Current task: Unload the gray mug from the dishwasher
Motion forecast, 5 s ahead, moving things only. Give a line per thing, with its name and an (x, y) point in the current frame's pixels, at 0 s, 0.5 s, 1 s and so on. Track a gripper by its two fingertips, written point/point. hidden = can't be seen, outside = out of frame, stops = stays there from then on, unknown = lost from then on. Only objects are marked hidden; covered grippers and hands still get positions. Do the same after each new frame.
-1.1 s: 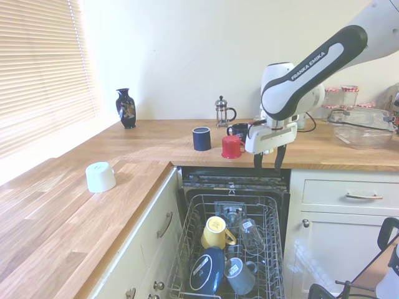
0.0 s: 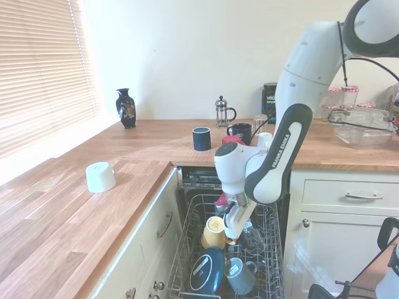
gray mug: (240, 276) (240, 276) (240, 276) (240, 276) (240, 276) (240, 276) (240, 276) (240, 276) (240, 277) (238, 276) (234, 265)
robot gripper: (243, 247)/(250, 235) (243, 261)/(246, 247) (245, 265)/(245, 250) (250, 262)/(249, 248) (256, 269)/(253, 255) (256, 278)/(252, 263) (254, 281)/(250, 266) (251, 284)/(248, 270) (251, 285)/(249, 276) (249, 281)/(248, 276) (246, 269)/(246, 265)

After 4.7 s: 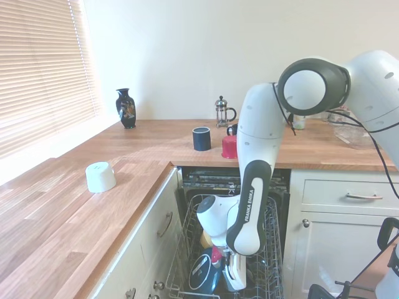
gray mug: (236, 275) (232, 258) (229, 242) (226, 212) (220, 182) (209, 159) (206, 148) stops
robot gripper: (247, 278)/(247, 274) (246, 262)/(246, 258) (243, 247)/(245, 243) (240, 220)/(243, 217) (233, 192)/(236, 189) (219, 170)/(224, 168) (214, 159)/(219, 157) stops

